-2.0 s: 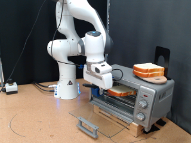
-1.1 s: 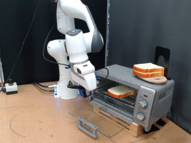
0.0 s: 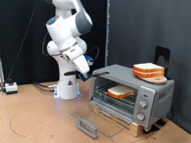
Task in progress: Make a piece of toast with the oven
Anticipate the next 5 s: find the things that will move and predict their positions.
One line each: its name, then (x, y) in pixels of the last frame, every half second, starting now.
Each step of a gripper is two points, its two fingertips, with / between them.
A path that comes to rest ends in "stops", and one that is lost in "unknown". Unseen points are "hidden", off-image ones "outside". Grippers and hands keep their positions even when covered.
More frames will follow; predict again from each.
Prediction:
black spatula with blue grip block: (85, 75) (98, 69) (106, 64) (111, 61) (113, 63) (115, 65) stops
gripper: (86, 78)/(83, 76) (99, 71)/(95, 69) (109, 65)/(104, 64) (115, 60)/(110, 59) (118, 64)/(114, 62) (120, 66)/(114, 64) (123, 63)/(114, 60) (122, 59)/(112, 57) (111, 61)/(104, 58) (97, 63)/(91, 59) (86, 64)/(81, 61)

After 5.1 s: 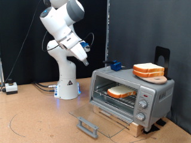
glass oven door with gray handle: (100, 120) (100, 120) (100, 120) (100, 120) (100, 120) (100, 120) (100, 120) (100, 120) (100, 120) (100, 117) (101, 113)
gripper: (86, 65)/(81, 61) (84, 66)/(83, 55) (79, 69)/(81, 55) (64, 76)/(70, 61) (52, 83)/(59, 67) (51, 87)/(57, 71) (50, 103)/(57, 87) (51, 111)/(58, 95) (53, 116)/(60, 101) (65, 118)/(71, 102) (73, 113)/(77, 98)

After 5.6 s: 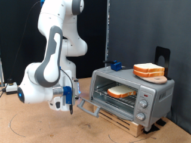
glass oven door with gray handle: (102, 108) (106, 102) (110, 97) (114, 95) stops
gripper: (77, 97)/(77, 82) (81, 86)/(79, 71) (84, 81)/(83, 66) (90, 77)/(89, 63) (83, 83)/(85, 68) (79, 86)/(82, 71) (87, 90)/(90, 74) (92, 92)/(94, 75) (98, 93)/(99, 76) (104, 100)/(105, 82) (110, 109)/(113, 91)

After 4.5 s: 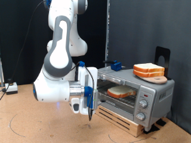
gripper: (104, 100)/(105, 82) (110, 109)/(113, 91) (113, 114)/(115, 96) (120, 126)/(122, 108) (134, 131)/(136, 114) (141, 127)/(142, 110) (141, 125)/(142, 113) (140, 119)/(140, 117) (140, 119)/(140, 116) stops

